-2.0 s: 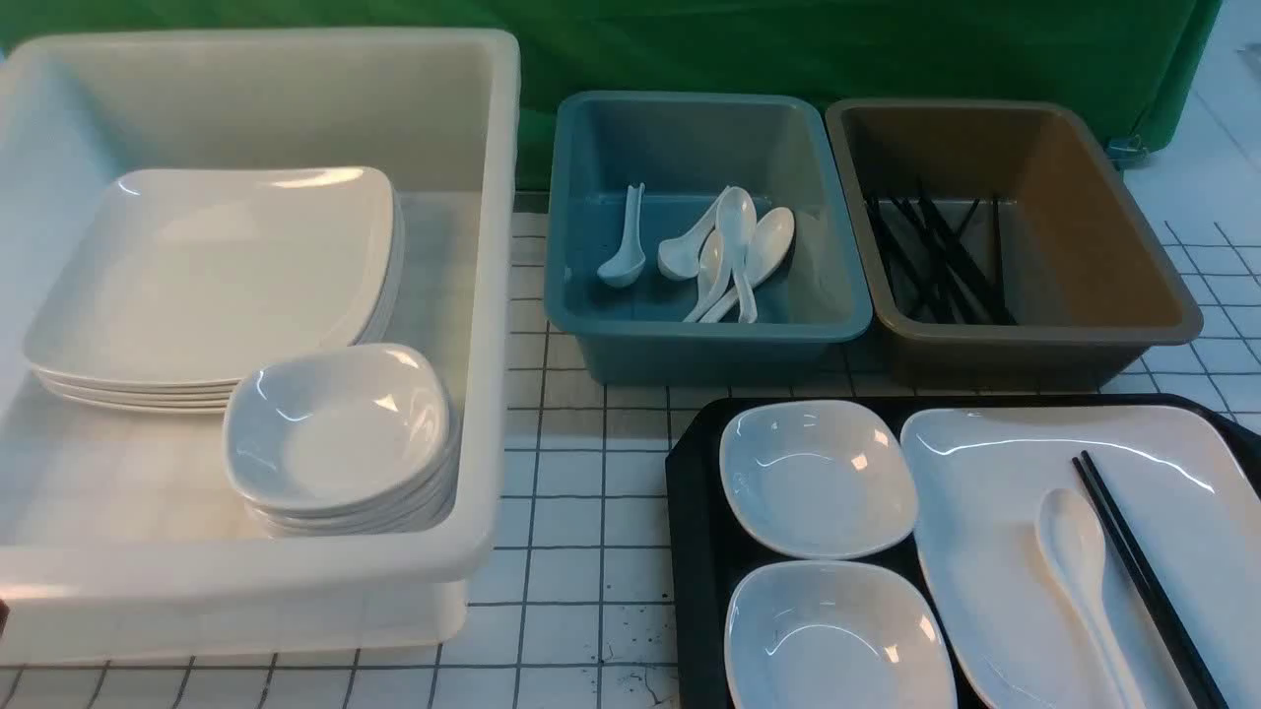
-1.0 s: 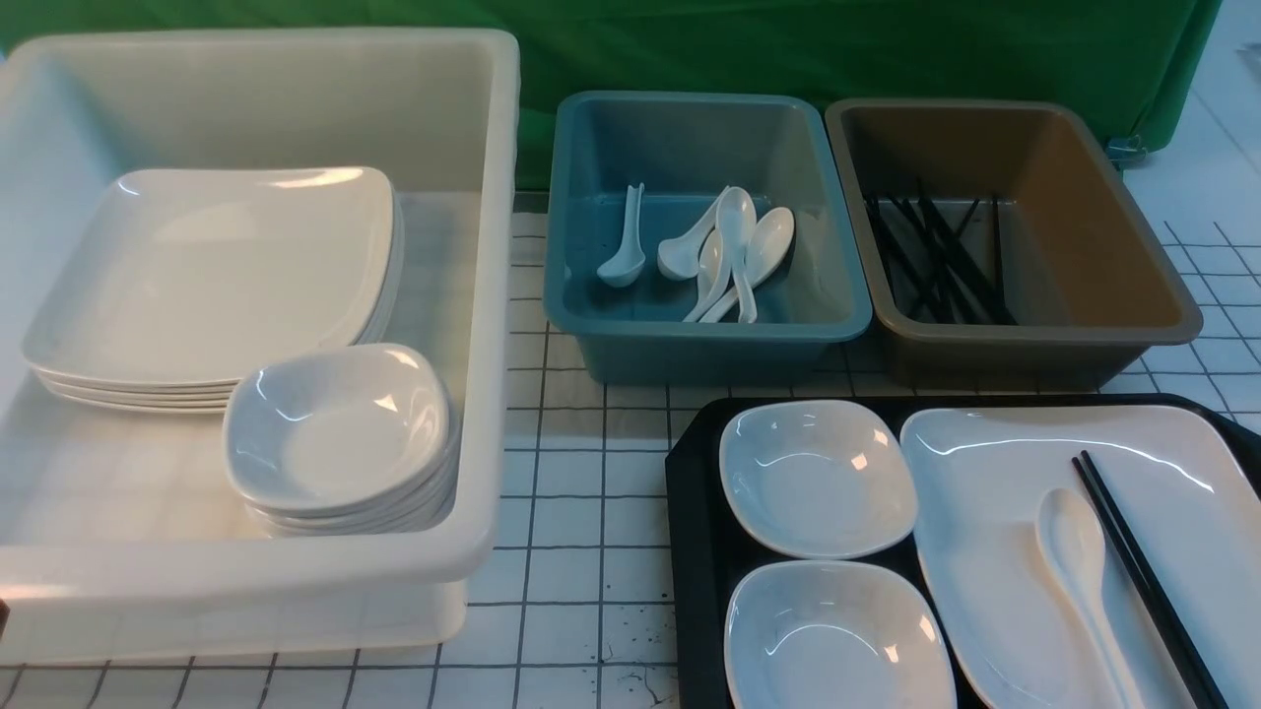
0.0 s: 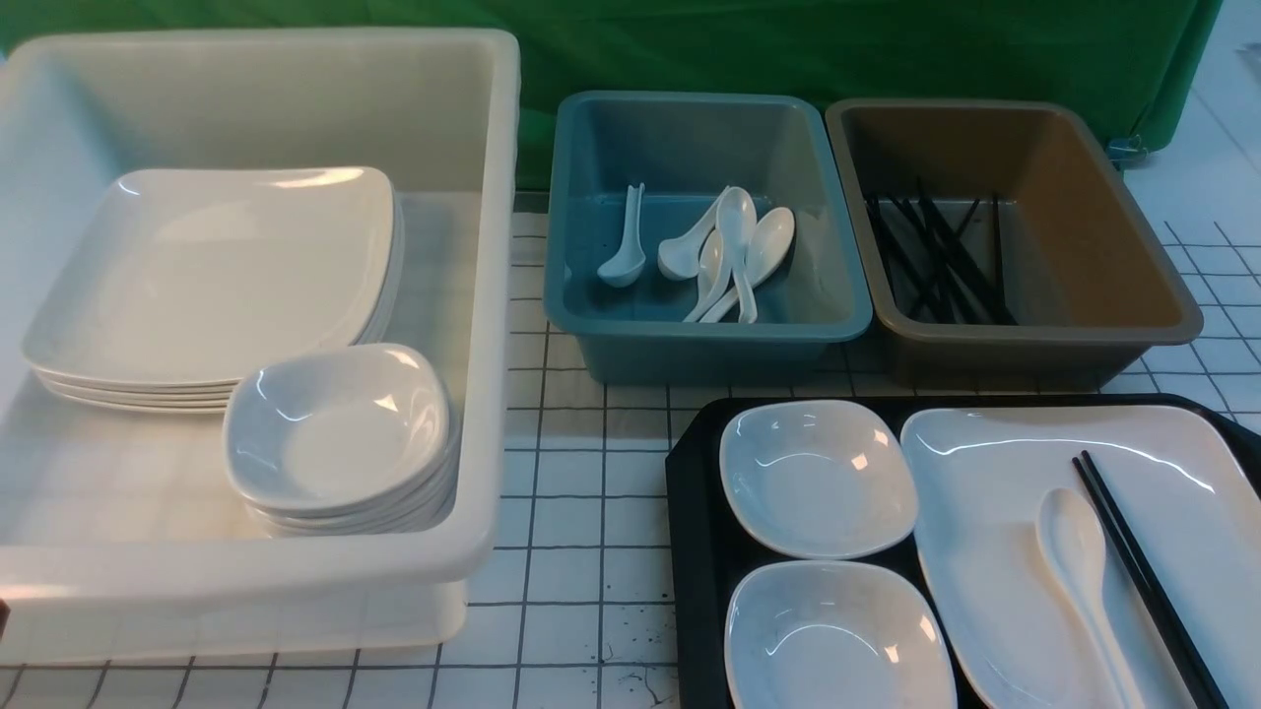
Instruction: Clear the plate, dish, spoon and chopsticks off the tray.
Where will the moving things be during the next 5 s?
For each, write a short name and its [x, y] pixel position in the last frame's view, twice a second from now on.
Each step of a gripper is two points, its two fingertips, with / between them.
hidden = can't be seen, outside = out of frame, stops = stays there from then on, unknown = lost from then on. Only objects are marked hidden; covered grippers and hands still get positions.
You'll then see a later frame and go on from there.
black chopsticks: [1155, 589] [1155, 589] [1154, 588] [1153, 587] [1184, 567] [1176, 130] [1112, 177] [1048, 224] [997, 262] stops
white spoon: [1086, 591] [1086, 591] [1086, 591] [1088, 593] [1099, 595] [1096, 593] [1098, 594] [1100, 594] [1102, 595] [1104, 580] [1099, 508]
robot's right gripper: outside outside [1218, 657]/outside [1157, 677]/[1216, 673] [1203, 645]/[1225, 642] [1144, 167]/[1165, 167] [1024, 232]/[1065, 234] [1174, 222]/[1174, 222] [1073, 675]/[1141, 664] [1063, 678]/[1134, 673] [1086, 574]/[1104, 572]

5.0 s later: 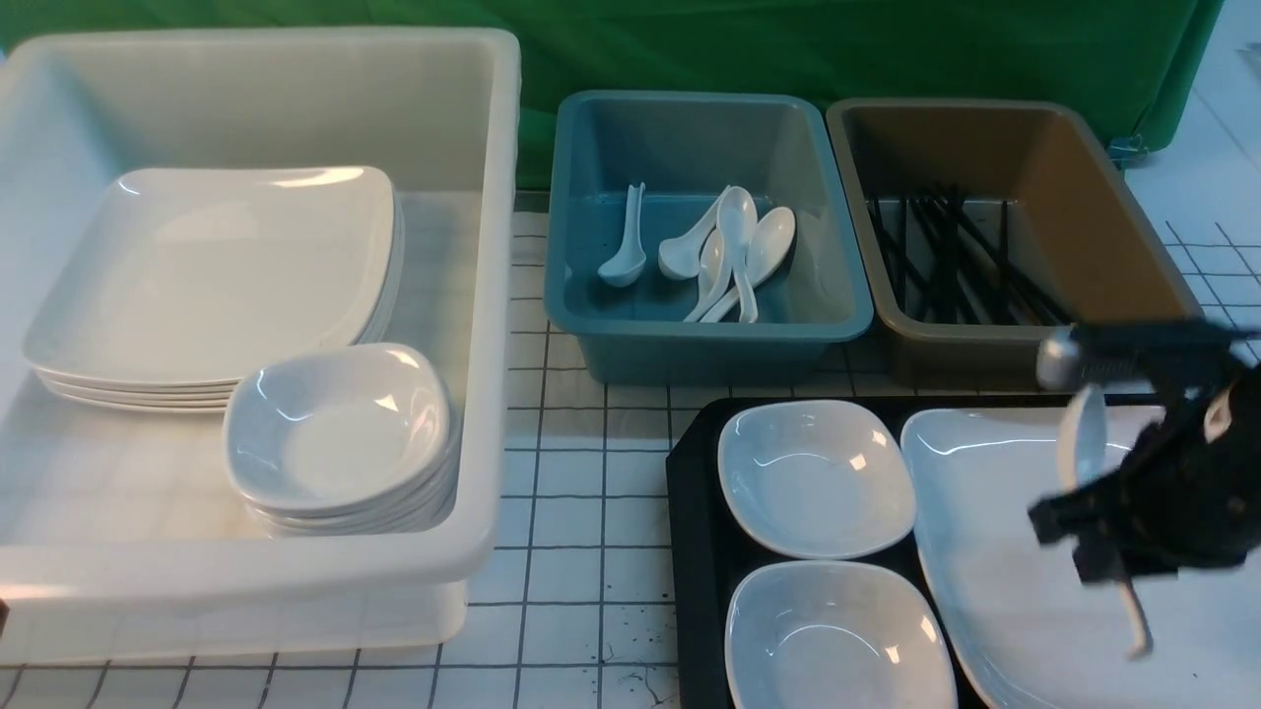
white spoon: [1099, 508] [851, 106] [692, 270] stops
robot's left gripper: outside outside outside outside outside [3, 585]/[3, 583] outside [420, 424]/[422, 423] [705, 556]/[737, 555] [714, 513]/[781, 491] [718, 511]/[777, 488]
robot's right gripper: [1086, 574]/[1104, 572] [825, 169]/[840, 167] [732, 251]/[772, 245] [947, 77]/[947, 77] [1256, 396]/[1258, 395] outside outside outside stops

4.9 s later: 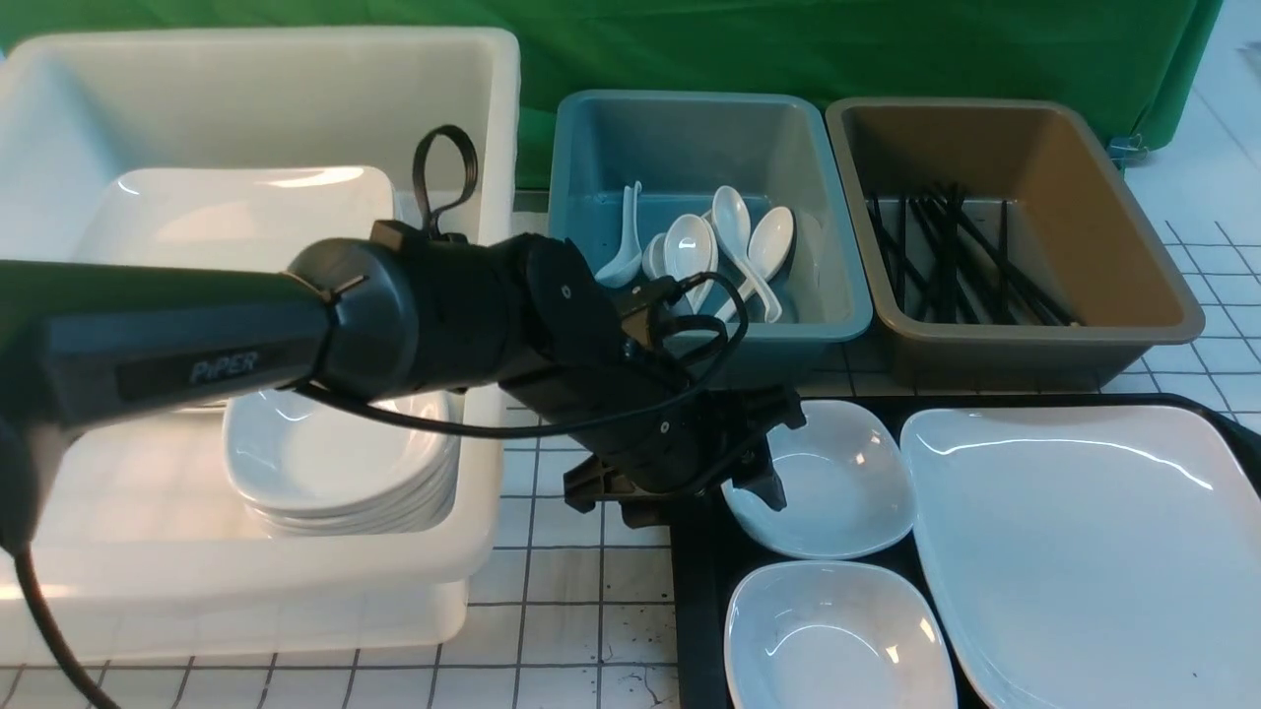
small white dish: [818, 479] [818, 474] [824, 466] [841, 455] [857, 443] [656, 180] [317, 357] [325, 392] [332, 409] stops
small white dish: [837, 652] [837, 652] [838, 659] [840, 676] [841, 693] stops
robot's left gripper: [717, 514]/[777, 491] [733, 522]/[788, 494] [732, 499]/[784, 470] [748, 504]/[765, 494] [779, 445]/[782, 444] [501, 101]/[505, 99] [234, 393]/[237, 391] [243, 423]/[259, 410] [174, 436]/[256, 393] [500, 420]/[510, 416] [780, 616]/[796, 624]

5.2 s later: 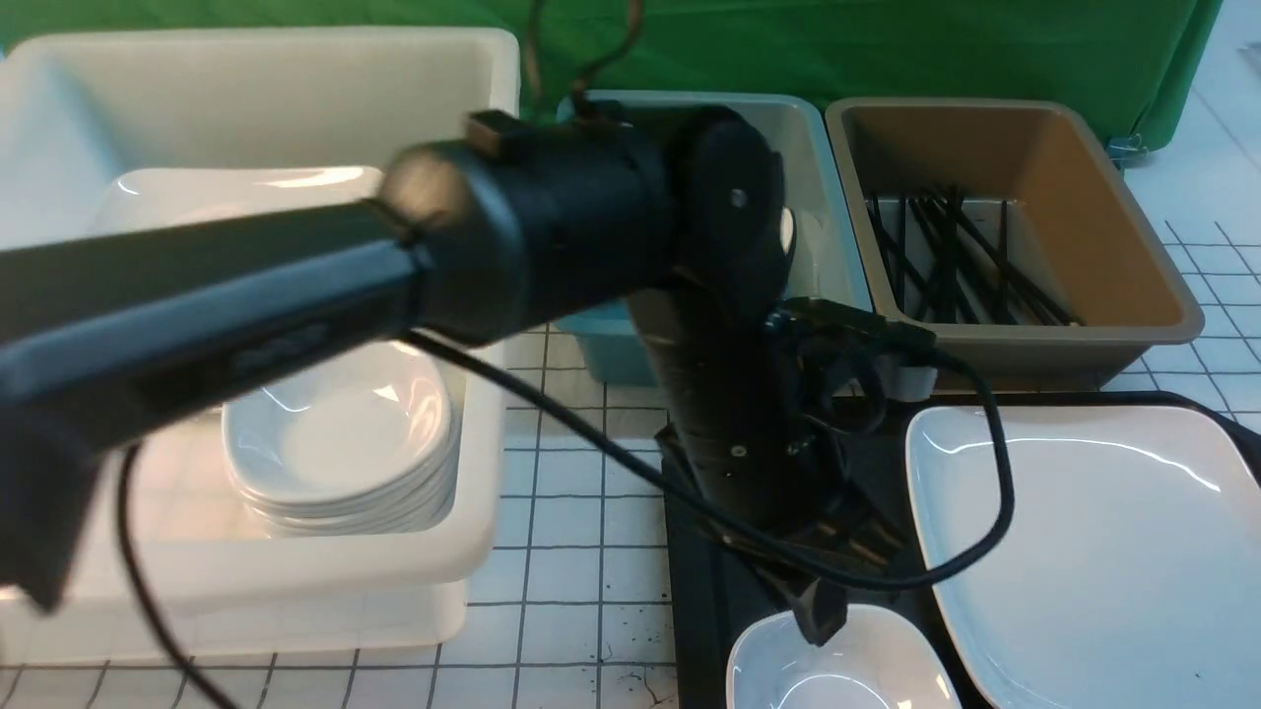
small white dish: [841, 693] [841, 693] [847, 692] [855, 606] [717, 251] [312, 291] [313, 375] [335, 408] stops
robot's left gripper: [796, 595]/[830, 618] [805, 560]/[848, 613] [795, 606]/[826, 646] [850, 539]/[852, 541] [602, 94]/[605, 94] [223, 311]/[225, 310] [221, 402]/[240, 388] [132, 384]/[220, 346] [635, 388]/[638, 388] [863, 585]/[906, 585] [919, 610]/[996, 610]

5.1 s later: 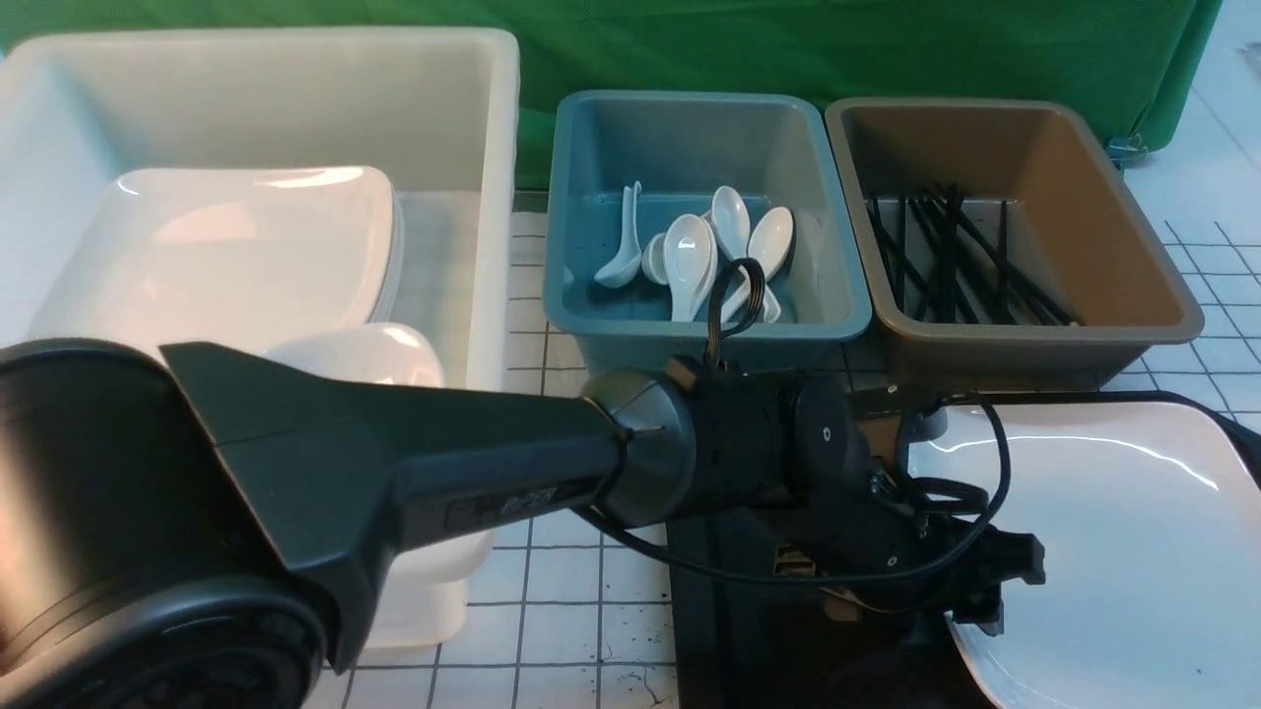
large white square plate: [1115, 571] [1123, 570] [1137, 569] [1143, 564] [1149, 558] [1128, 520] [1090, 422] [831, 235] [282, 30] [134, 91] [160, 151]
black tray: [997, 579] [1002, 577] [1015, 573] [1019, 571] stops
robot's left gripper: [921, 611]/[997, 611] [944, 610]/[1005, 598] [963, 597]/[1022, 583] [972, 586]/[1002, 580] [978, 555]/[983, 555] [965, 451]/[970, 451] [936, 358]/[942, 357] [744, 114]/[749, 111] outside outside outside

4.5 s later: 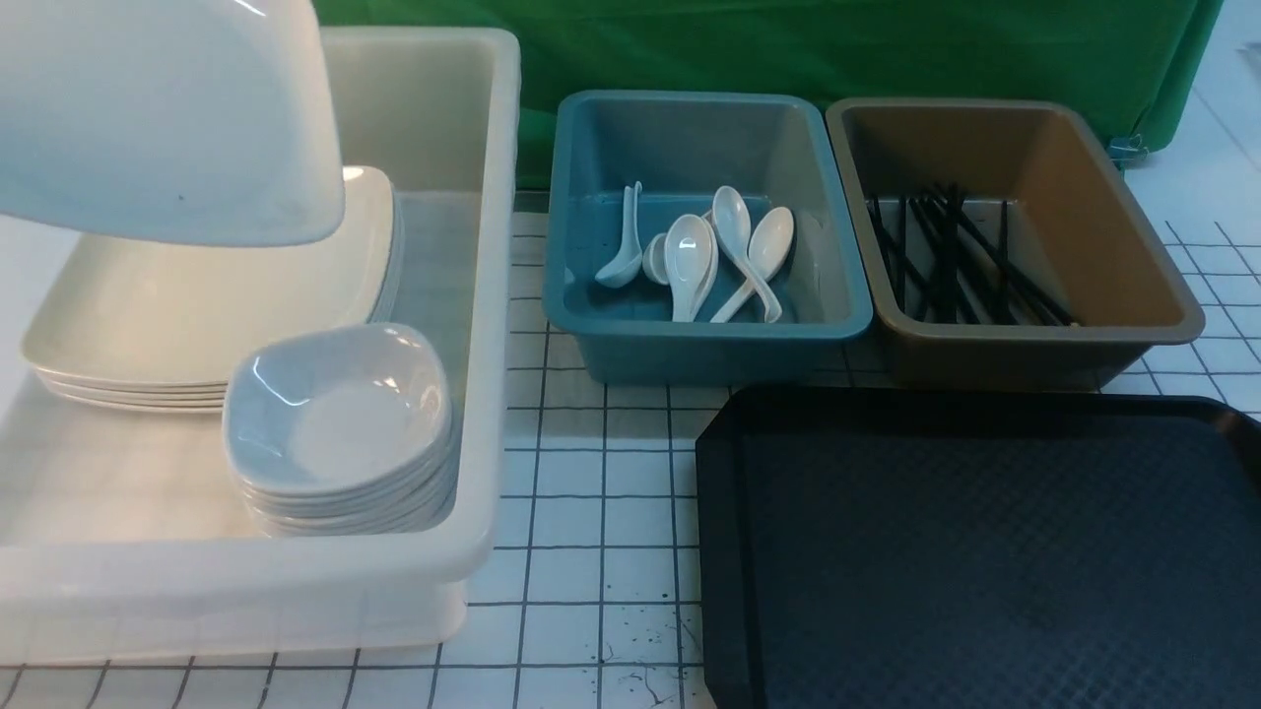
large white square plate: [134, 91] [160, 151] [179, 201] [181, 225] [215, 268] stops
robot's left gripper: outside outside [1, 192]/[4, 189] outside outside/[31, 192] outside [136, 0]/[136, 0] [181, 6]/[183, 6] [181, 7]/[182, 6] [180, 8]/[181, 8] outside

